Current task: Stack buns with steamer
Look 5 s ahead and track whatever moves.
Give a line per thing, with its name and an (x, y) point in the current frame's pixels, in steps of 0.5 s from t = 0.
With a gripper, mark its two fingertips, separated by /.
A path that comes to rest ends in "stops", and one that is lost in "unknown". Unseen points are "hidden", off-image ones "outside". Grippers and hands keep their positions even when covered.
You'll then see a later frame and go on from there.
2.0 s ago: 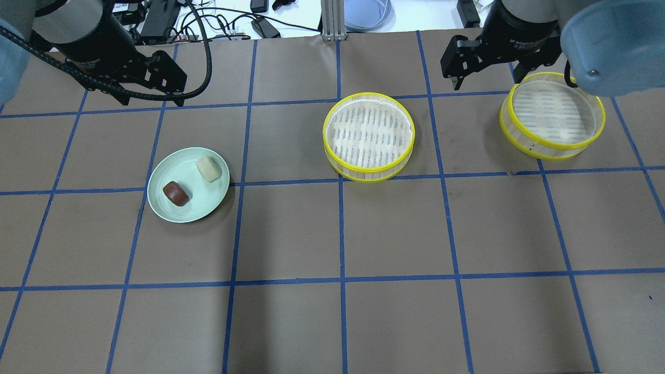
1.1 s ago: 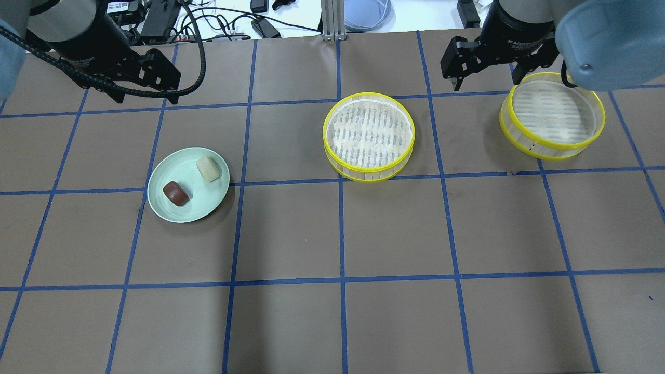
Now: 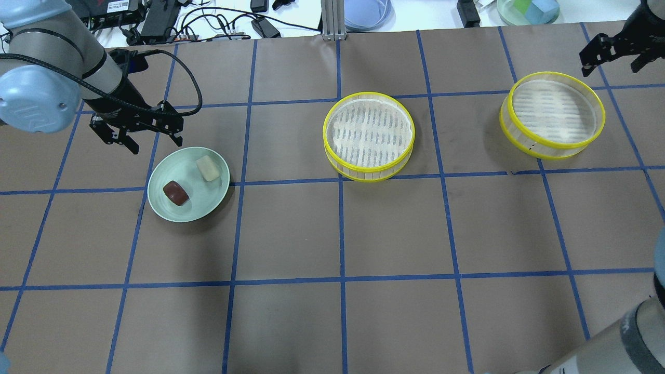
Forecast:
white bun: (209, 169) (208, 170) (207, 171) (207, 163) (259, 125) (304, 116) (336, 135) (351, 148) (350, 155) stops
yellow-rimmed steamer basket: (552, 115) (552, 115) (552, 115) (552, 115) (552, 115) (552, 115) (552, 115) (554, 116) (552, 115) (515, 105) (479, 94)
robot's left gripper: (141, 152)/(181, 144) (175, 160)/(207, 144) (190, 174)/(215, 161) (203, 162)/(206, 160) (245, 114)/(247, 112) (314, 104)/(315, 102) (345, 133)/(346, 131) (344, 145)/(351, 133) (336, 148)/(354, 116) (310, 119)/(330, 85) (217, 120)/(245, 96)
robot's right gripper: (587, 73)/(632, 70) (598, 96)/(638, 94) (588, 109)/(624, 108) (589, 114)/(615, 113) (590, 116)/(610, 114) (589, 114)/(606, 113) (592, 115)/(602, 114) (596, 115)/(601, 115) (601, 110)/(605, 110) (601, 97)/(604, 97) (549, 89)/(553, 89)

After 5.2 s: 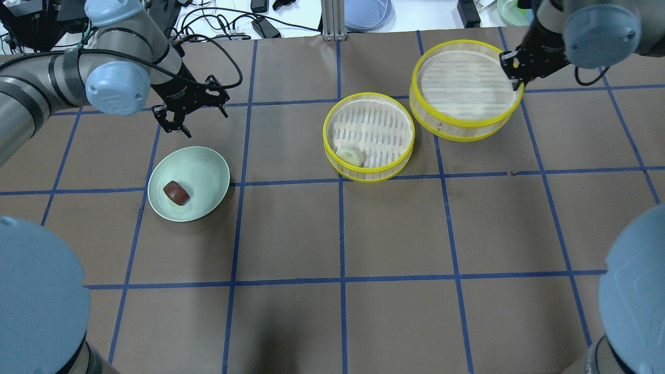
brown bun: (176, 193) (176, 193) (176, 193) (177, 192) (181, 190) (177, 179) (167, 160) (169, 139) (180, 116) (239, 87) (301, 86)
yellow-rimmed steamer basket: (465, 90) (425, 99) (385, 108) (365, 113) (367, 116) (368, 119) stops
robot's left gripper: (192, 135)/(225, 116) (156, 173)/(191, 156) (152, 189)/(184, 168) (164, 193)/(192, 171) (179, 193)/(189, 185) (176, 182)/(180, 179) (166, 159)/(169, 156) (161, 142)/(164, 140) (176, 114)/(179, 111) (236, 81)/(239, 78) (304, 82)/(306, 78)
robot's right gripper: (516, 87)/(519, 87) (435, 95)/(438, 95) (411, 110)/(414, 110) (412, 117)/(416, 117) (415, 118)/(419, 119) (415, 122)/(419, 122) (415, 124)/(419, 124) (416, 124)/(420, 125) (416, 115)/(437, 116) (429, 87)/(474, 88) (436, 97)/(489, 98)

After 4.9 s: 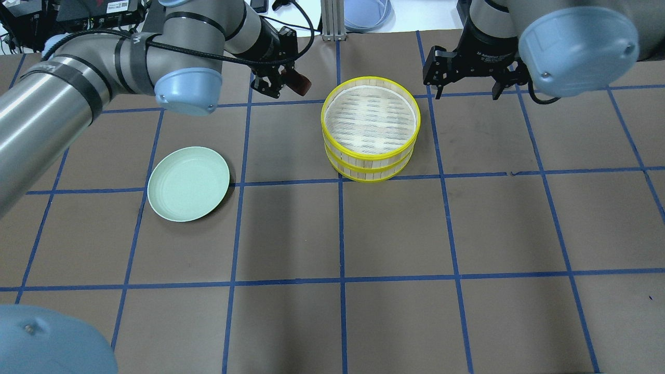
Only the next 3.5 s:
brown bun: (297, 82) (316, 101) (335, 120) (345, 130) stops
robot's left gripper: (295, 81)/(297, 77) (339, 96)/(341, 92) (340, 112)/(351, 95) (297, 93)/(320, 58) (209, 83)/(243, 60) (136, 100)/(181, 98) (113, 113)/(164, 114) (113, 114)/(165, 117)
robot's right gripper: (438, 95)/(491, 96) (433, 102)/(488, 103) (440, 99)/(495, 98) (440, 93)/(495, 92) (438, 86)/(493, 84) stops

